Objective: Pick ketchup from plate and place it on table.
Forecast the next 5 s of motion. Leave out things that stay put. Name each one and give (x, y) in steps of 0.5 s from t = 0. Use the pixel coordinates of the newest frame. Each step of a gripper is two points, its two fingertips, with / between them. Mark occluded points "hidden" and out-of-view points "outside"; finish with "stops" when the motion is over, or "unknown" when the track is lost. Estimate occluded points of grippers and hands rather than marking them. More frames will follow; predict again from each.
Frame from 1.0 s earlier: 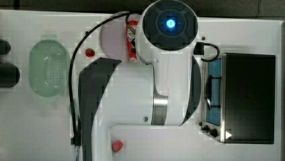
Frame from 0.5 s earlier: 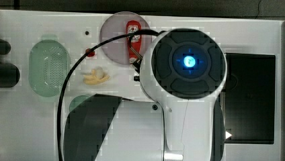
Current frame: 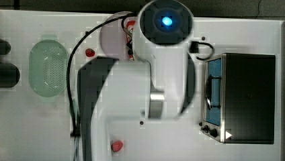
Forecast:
red ketchup bottle: (134, 42) (134, 42) hidden hidden hidden hidden hidden (138, 46) (151, 53) (166, 63) (153, 87)
gripper: (159, 74)/(138, 55) (152, 72)/(132, 63) (147, 63)/(127, 58) (144, 51)/(125, 48) (145, 46)/(127, 43) (144, 45)/(128, 42) (143, 43)/(130, 41) (146, 46)/(132, 43) (162, 44)/(144, 38) (179, 77)/(161, 69) (163, 97)/(149, 91)

